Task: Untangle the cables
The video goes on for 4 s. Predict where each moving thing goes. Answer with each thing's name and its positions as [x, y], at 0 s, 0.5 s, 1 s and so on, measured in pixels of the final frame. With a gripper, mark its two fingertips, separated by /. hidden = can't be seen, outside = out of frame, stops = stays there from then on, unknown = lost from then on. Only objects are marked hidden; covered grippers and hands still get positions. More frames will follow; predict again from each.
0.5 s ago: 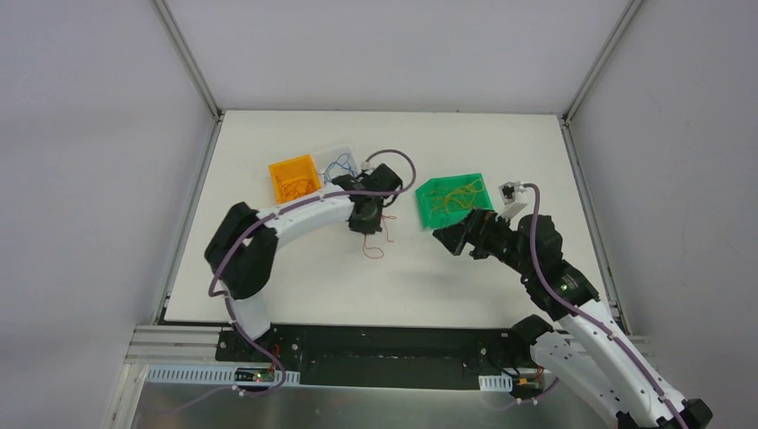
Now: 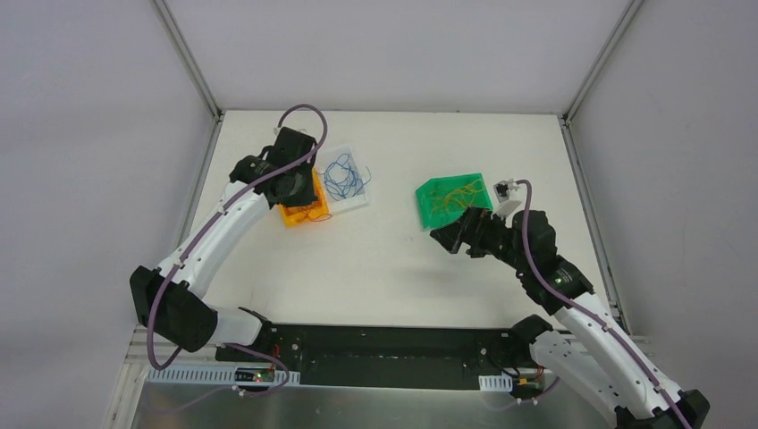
orange cable: [306, 213] [304, 207] [302, 200] [301, 196] hidden hidden [300, 191] [297, 185] [297, 185]
robot's left gripper: [309, 201]/[310, 201] [293, 179]/[293, 179] [295, 178]/[295, 178] [293, 179]/[294, 179] [283, 184]/[306, 179] [280, 195]/[314, 191] [267, 217]/[301, 217] [257, 216]/[290, 216] [256, 210]/[290, 210]
robot's right gripper: [432, 232]/[455, 232] [431, 231]/[454, 231] [430, 230]/[452, 231] [432, 228]/[455, 229] [436, 228]/[461, 232] [456, 221]/[488, 227] [490, 215]/[522, 226] [505, 207]/[533, 221] [500, 203]/[529, 216]

